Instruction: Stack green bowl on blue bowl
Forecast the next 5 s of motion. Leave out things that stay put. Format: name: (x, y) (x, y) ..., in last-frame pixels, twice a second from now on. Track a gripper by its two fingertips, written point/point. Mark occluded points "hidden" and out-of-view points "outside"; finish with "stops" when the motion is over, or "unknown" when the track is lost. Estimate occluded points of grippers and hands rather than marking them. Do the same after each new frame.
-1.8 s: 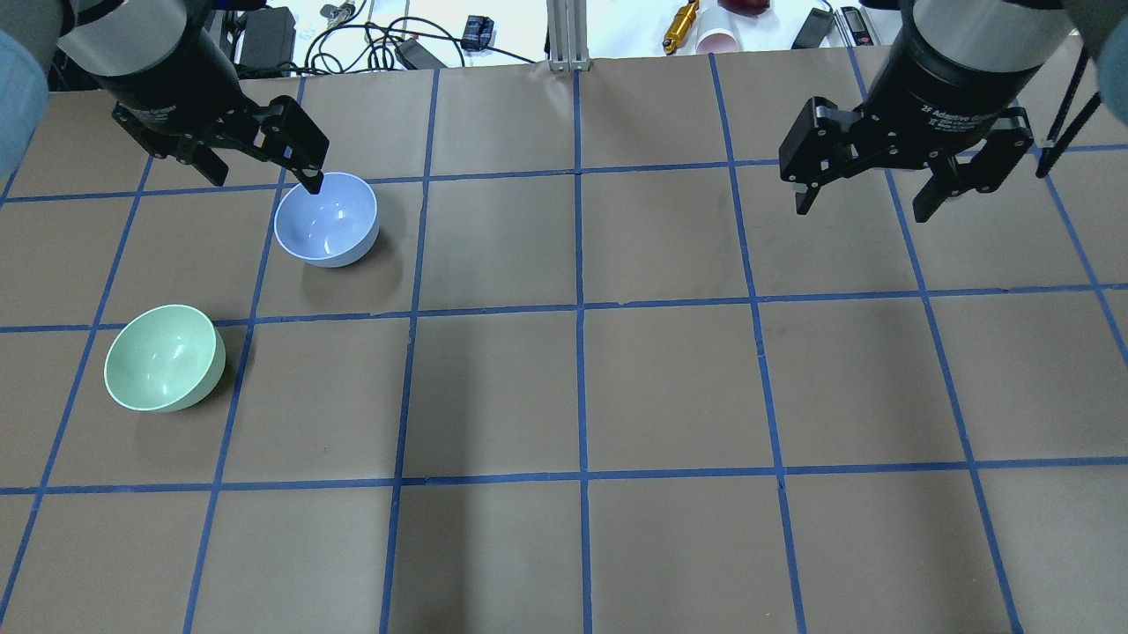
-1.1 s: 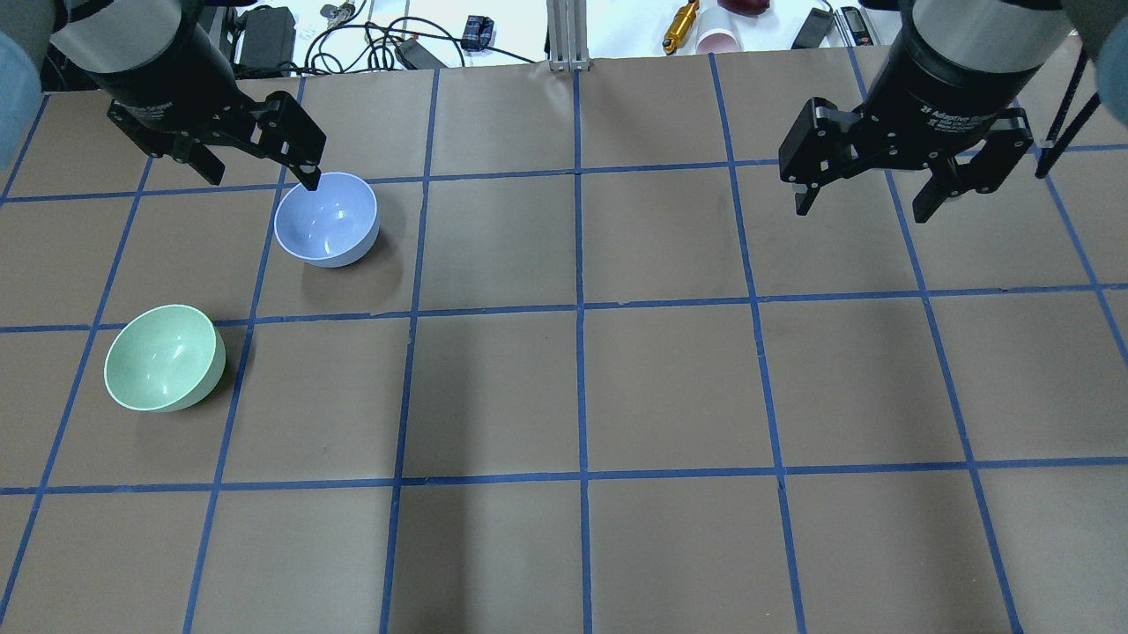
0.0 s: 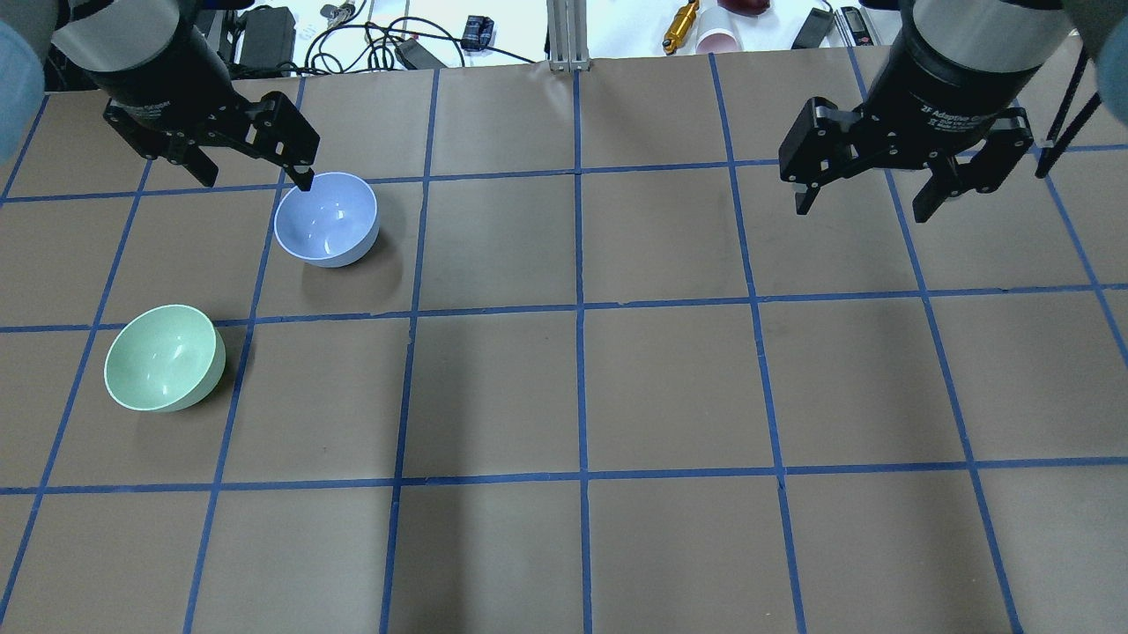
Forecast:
robot's left gripper: (218, 179)/(306, 183) (173, 184)/(261, 184) (59, 212)/(143, 205) (27, 256)/(99, 251) (34, 304)/(97, 302) (83, 338)/(140, 340) (102, 351)/(155, 352) (112, 364)/(165, 365) (116, 372)/(168, 372) (122, 372)/(169, 372) (145, 374)/(155, 374)

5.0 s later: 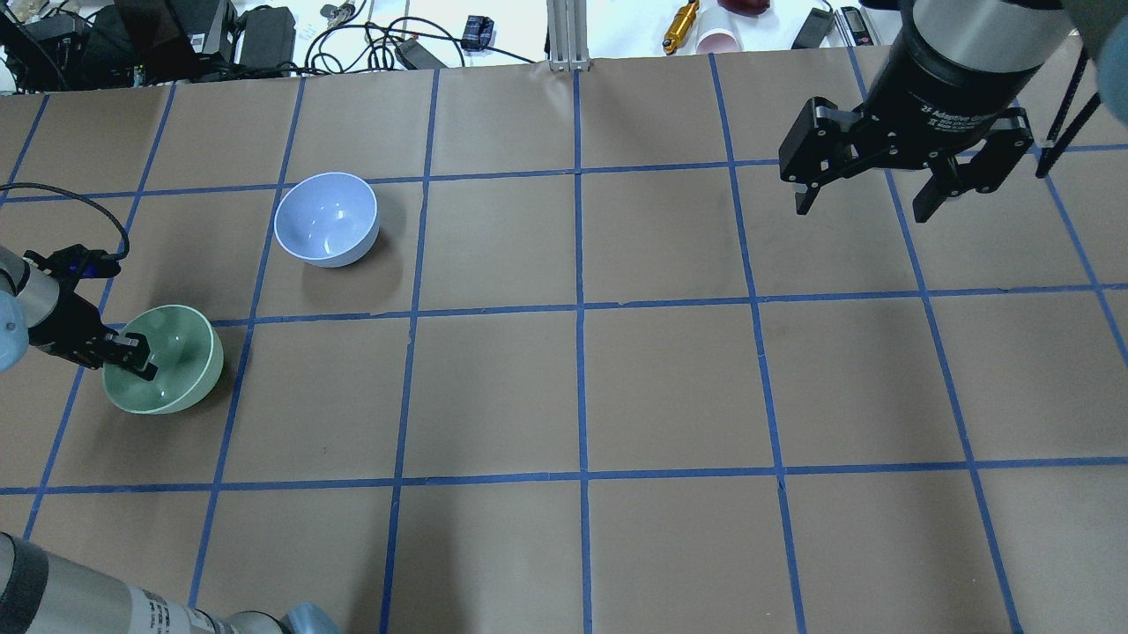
green bowl: (162, 359) (161, 358) (155, 345) (149, 330) (142, 304) (150, 259) (192, 213) (258, 171) (290, 167) (304, 187) (316, 206)
robot's left gripper: (145, 374)/(154, 374) (143, 371)/(151, 371) (140, 367)/(147, 367) (126, 349)/(131, 349) (110, 317)/(115, 317) (117, 271)/(122, 271) (162, 231)/(167, 230) (233, 192)/(238, 191) (263, 188)/(268, 187) (271, 209)/(276, 208) (270, 214)/(276, 212)

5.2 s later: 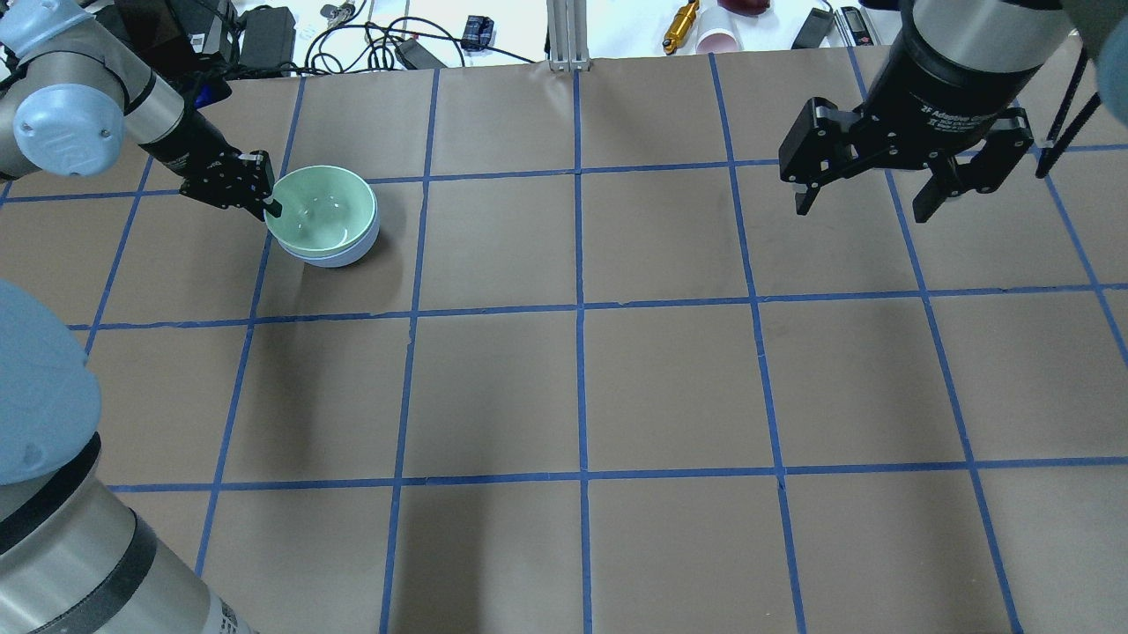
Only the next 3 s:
robot's left gripper: (267, 215)/(280, 212) (240, 205)/(283, 194) (221, 158)/(288, 144) (245, 133)/(326, 125) (232, 171)/(324, 169) (225, 189)/(320, 189) (222, 160)/(315, 161)

